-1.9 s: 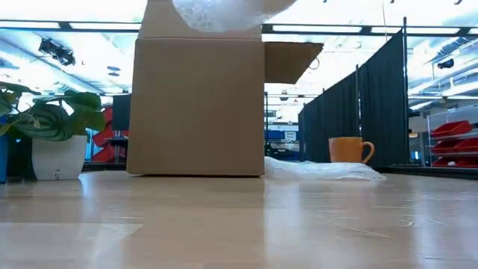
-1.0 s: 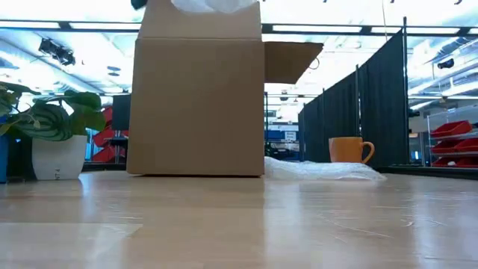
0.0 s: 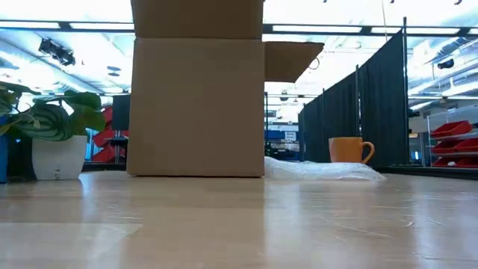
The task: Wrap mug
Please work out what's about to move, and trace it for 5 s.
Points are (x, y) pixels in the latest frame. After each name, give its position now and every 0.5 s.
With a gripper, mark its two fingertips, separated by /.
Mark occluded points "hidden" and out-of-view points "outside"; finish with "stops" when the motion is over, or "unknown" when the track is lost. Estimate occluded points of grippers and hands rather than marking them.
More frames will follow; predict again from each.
cardboard box: (202, 90) (201, 88) (206, 87) (214, 86) (220, 85) (226, 86) (237, 85) (251, 85) (242, 84) stops
bubble wrap sheet: (317, 170) (317, 170) (317, 170) (318, 170) (331, 169) (347, 167) (372, 166) (403, 166) (403, 168) stops
right gripper: outside outside outside (265, 39)/(278, 41) (271, 40)/(283, 42) (277, 41)/(290, 43) outside outside outside outside outside

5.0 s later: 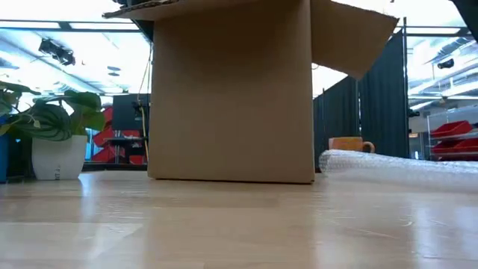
cardboard box: (239, 84) (240, 84) (243, 84) (245, 84) (236, 85) (211, 87) (185, 89) stops
left gripper: (165, 54)/(171, 51) (164, 54)/(170, 51) (161, 52)/(167, 50) (157, 46)/(164, 43) outside outside (110, 62)/(113, 57) (81, 64)/(87, 59) (122, 96)/(128, 91) (180, 136)/(185, 130) (238, 176)/(242, 170)
right gripper: outside outside outside outside (357, 26)/(366, 31) (311, 41)/(322, 49) (266, 57)/(278, 67) (281, 38)/(284, 49) (312, 75)/(315, 84) (347, 126)/(353, 134) (382, 177)/(390, 184)

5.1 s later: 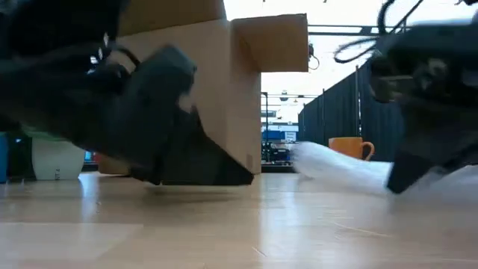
bubble wrap sheet: (396, 178) (386, 182) (377, 185) (370, 191) (382, 198) (385, 199) (387, 195) (390, 190) (386, 178) (369, 144) (361, 132)
left gripper: (249, 184)/(253, 178) (274, 155)/(267, 158) (298, 126)/(281, 138) (309, 128)/(285, 141) (309, 188)/(289, 193) (305, 199)/(287, 205) (305, 200)/(287, 206) (306, 200)/(288, 207) (301, 167)/(287, 173) outside (290, 14)/(282, 18)
right gripper: (389, 188)/(397, 194) outside outside outside outside outside outside outside (353, 101)/(360, 106) outside outside

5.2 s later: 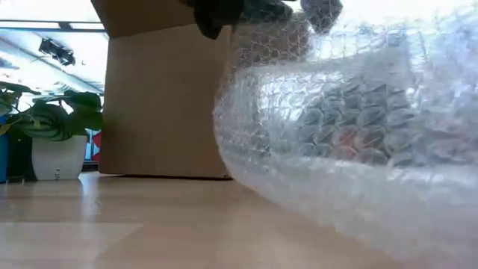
bubble wrap sheet: (358, 131) (363, 164) (366, 188) (368, 191) (372, 184) (376, 176) (373, 154) (370, 139) (365, 134) (347, 126) (308, 127)
left gripper: (290, 14)/(282, 18) (265, 12)/(259, 16) (259, 37)/(252, 40) (267, 85)/(260, 86) (255, 107)/(252, 106) (244, 129)/(244, 125) (247, 76)/(244, 76) (248, 26)/(241, 31) (267, 19)/(262, 25) (237, 14)/(229, 19) outside
right gripper: outside outside (361, 66)/(373, 70) (396, 132)/(404, 134) (366, 112)/(372, 115) (335, 91)/(341, 95) (309, 39)/(314, 45) (284, 18)/(290, 26) outside outside (270, 7)/(278, 15)

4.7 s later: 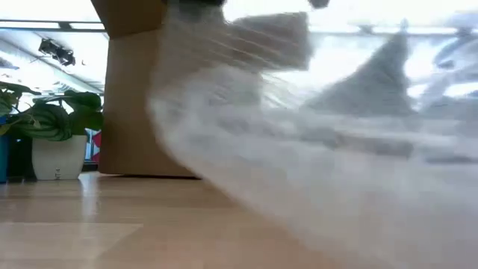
bubble wrap sheet: (336, 123) (304, 122) (323, 96) (323, 98) (350, 123) (241, 133) (111, 111) (118, 118) (276, 187) (246, 209) (244, 212)
left gripper: (208, 11)/(197, 15) outside outside outside outside outside outside outside (381, 26)/(373, 36) (475, 71)/(472, 88) (398, 182)/(385, 186)
right gripper: outside (270, 7)/(278, 15) outside outside outside (347, 46)/(364, 58) (320, 43)/(326, 49) outside outside outside outside

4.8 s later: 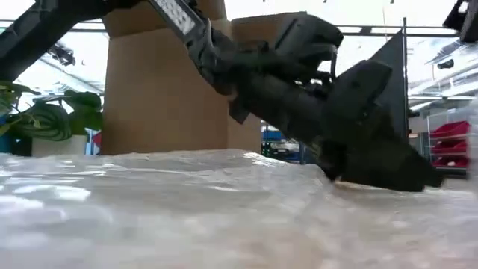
bubble wrap sheet: (243, 212) (248, 210) (245, 211) (239, 214) (239, 214) (239, 214) (239, 214) (275, 176) (253, 203) (241, 215) (242, 212)
left gripper: (441, 182)/(423, 189) (312, 180)/(309, 181) (223, 166)/(236, 171) (187, 162)/(208, 170) (159, 184)/(181, 182) (199, 155)/(217, 155) (152, 123)/(185, 128) (105, 188)/(143, 183) (106, 199)/(143, 193) (118, 197)/(154, 193) (127, 140)/(155, 141)
right gripper: outside outside outside (409, 100)/(418, 105) (323, 146)/(329, 152) (348, 132)/(356, 136) (307, 150)/(313, 154) (322, 56)/(329, 63) outside outside (397, 95)/(416, 108)

